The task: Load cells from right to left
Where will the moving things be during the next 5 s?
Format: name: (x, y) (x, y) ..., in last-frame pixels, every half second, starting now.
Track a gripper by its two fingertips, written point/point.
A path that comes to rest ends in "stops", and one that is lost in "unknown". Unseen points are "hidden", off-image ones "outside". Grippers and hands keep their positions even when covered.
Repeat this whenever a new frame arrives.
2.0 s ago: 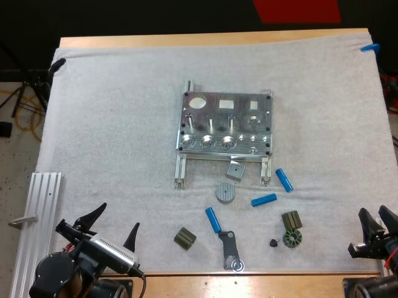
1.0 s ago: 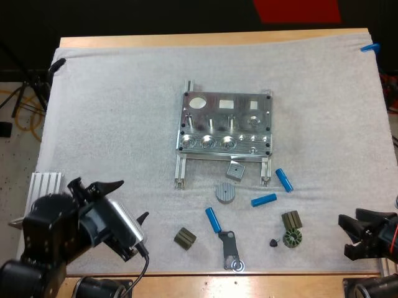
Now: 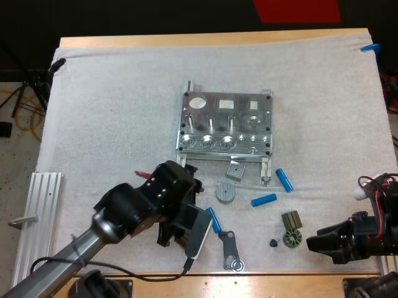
blue cylindrical battery cell: (213, 220) hidden hidden (213, 220) (213, 219) hidden hidden (226, 212) stops
robot's left gripper: (206, 186)/(199, 218) (215, 191)/(204, 220) (224, 202)/(210, 227) (230, 201)/(216, 225) (220, 209)/(215, 216) (215, 203)/(212, 212) (213, 200)/(213, 210) (225, 204)/(225, 214) (229, 208)/(229, 219) (232, 204)/(232, 214) (233, 203)/(234, 215)
robot's right gripper: (309, 243)/(317, 229) (309, 243)/(317, 229) (309, 244)/(317, 229) (310, 242)/(319, 227) (310, 242)/(319, 227) (310, 235)/(319, 221) (299, 222)/(308, 209) (271, 216)/(280, 204) (234, 216)/(244, 206) (233, 212)/(238, 207) (234, 212)/(238, 206)

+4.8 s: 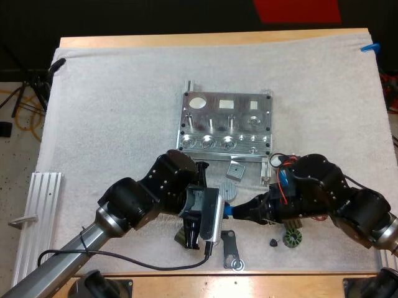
blue cylindrical battery cell: (229, 211) (230, 214) (237, 209) (258, 193) (273, 178) hidden hidden hidden hidden hidden hidden
robot's left gripper: (233, 204)/(233, 215) (234, 192)/(238, 220) (199, 186)/(211, 215) (160, 178)/(184, 194) (152, 191)/(176, 206) stops
robot's right gripper: (234, 212)/(238, 207) (234, 212)/(238, 206) (244, 212)/(248, 204) (264, 198)/(268, 189) (277, 181)/(281, 171) (273, 160)/(273, 150) (269, 142)/(267, 133) (277, 138)/(275, 128) (271, 140)/(269, 131) stops

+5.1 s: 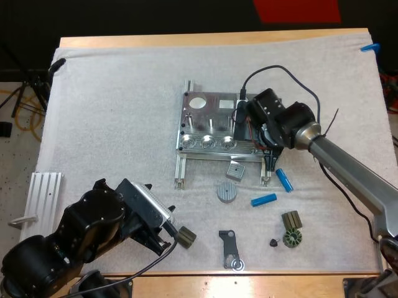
robot's right gripper: (270, 141)/(268, 132) (268, 138)/(266, 129) (262, 135)/(261, 126) (265, 132)/(264, 123) (268, 131)/(268, 121) (271, 129)/(273, 120) (271, 134)/(273, 125) (271, 138)/(273, 129) (271, 137)/(273, 129) (270, 134)/(272, 126) (269, 133)/(271, 124)

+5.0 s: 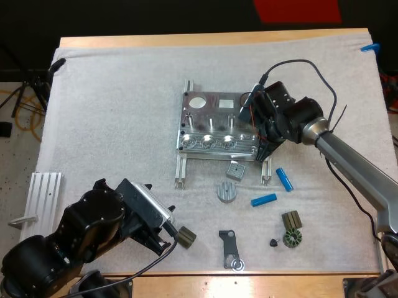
robot's left gripper: (152, 189)/(175, 207) (152, 189)/(175, 207) (152, 189)/(175, 207) (152, 189)/(175, 207) (152, 189)/(175, 207) (152, 189)/(175, 207) (152, 189)/(175, 207) (154, 185)/(177, 203) (156, 181)/(179, 200) (157, 179)/(179, 201) (160, 170)/(182, 194)
robot's right gripper: (269, 133)/(271, 124) (269, 132)/(273, 116) (269, 121)/(275, 103) (270, 112)/(281, 95) (271, 120)/(284, 99) (271, 123)/(283, 102) (277, 115)/(292, 94) (293, 125)/(312, 104) (298, 150)/(318, 129) (314, 166)/(335, 143) (330, 184)/(353, 162)

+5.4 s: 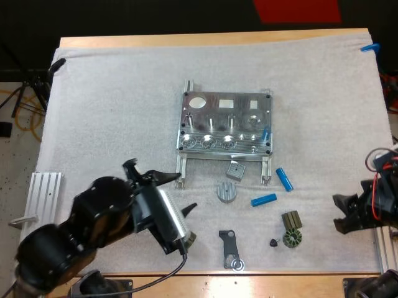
blue cylindrical battery cell: (264, 200) (264, 200) (264, 200) (264, 200) (264, 200) (264, 200) (264, 200) (264, 199) (259, 193) (248, 185) (243, 188)
robot's left gripper: (183, 177)/(200, 204) (214, 171)/(228, 197) (238, 169)/(248, 193) (260, 186)/(267, 210) (256, 192)/(263, 214) (258, 193)/(266, 213) (263, 193)/(269, 208) (262, 198)/(265, 205) (261, 189)/(264, 197) (239, 183)/(243, 192) (233, 187)/(236, 197)
robot's right gripper: (337, 203)/(360, 182) (334, 231)/(354, 211) (314, 228)/(332, 208) (309, 222)/(327, 203) (309, 221)/(327, 202) (309, 221)/(327, 202) (309, 221)/(327, 202) (310, 220)/(329, 200) (318, 223)/(337, 203) (301, 225)/(316, 204) (278, 209)/(290, 190)

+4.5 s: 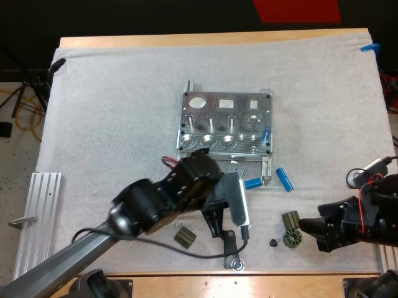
blue cylindrical battery cell: (248, 185) (243, 188) (246, 193) (250, 198) (251, 199) (250, 198) (249, 197) (247, 198) (247, 198) (251, 191) (261, 172)
robot's left gripper: (239, 183)/(243, 192) (233, 187)/(236, 197) (236, 193)/(239, 203) (240, 197)/(243, 208) (242, 195)/(245, 206) (241, 196)/(244, 207) (241, 196)/(243, 206) (243, 188)/(250, 215) (227, 181)/(237, 214) (171, 168)/(195, 191) (168, 171)/(193, 192)
robot's right gripper: (301, 225)/(316, 204) (278, 209)/(290, 190) (265, 201)/(276, 186) (258, 202)/(267, 190) (258, 199)/(264, 191) (259, 197)/(263, 192) (258, 195)/(261, 190) (258, 195)/(261, 190) (259, 195)/(261, 190) (259, 191)/(261, 185) (271, 175)/(276, 167)

